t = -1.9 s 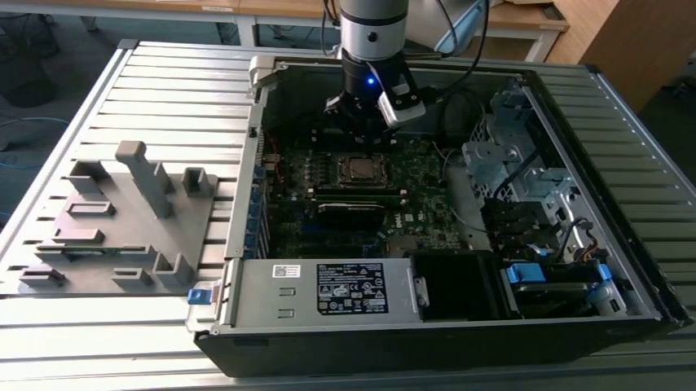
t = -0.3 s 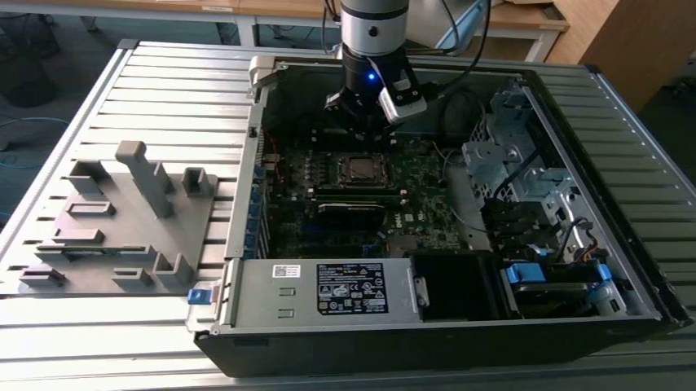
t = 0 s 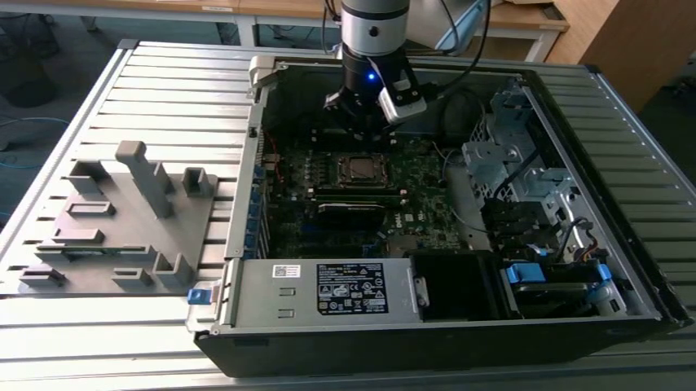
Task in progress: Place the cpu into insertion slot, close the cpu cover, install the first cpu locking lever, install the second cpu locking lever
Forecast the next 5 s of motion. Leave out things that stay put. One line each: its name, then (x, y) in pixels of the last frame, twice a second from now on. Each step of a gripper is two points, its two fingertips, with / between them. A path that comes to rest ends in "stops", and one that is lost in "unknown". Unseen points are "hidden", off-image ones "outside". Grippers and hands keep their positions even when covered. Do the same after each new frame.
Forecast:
gripper: (368, 150)/(368, 150) (367, 150)/(367, 150) (367, 150)/(366, 150) (365, 150)/(365, 150) (365, 152)/(365, 152) (366, 157)/(366, 157) (367, 160)/(366, 160) (367, 164)/(367, 164) (367, 166)/(367, 166) (367, 169)/(367, 169) (365, 171)/(365, 171)

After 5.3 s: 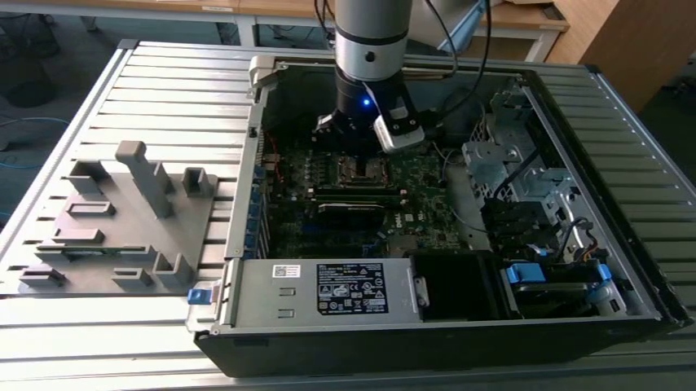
gripper: (363, 172)/(363, 172) (360, 173)/(360, 173) (358, 175)/(358, 174) (356, 175)/(356, 175) (354, 175)/(354, 175) (353, 177)/(353, 177) stops

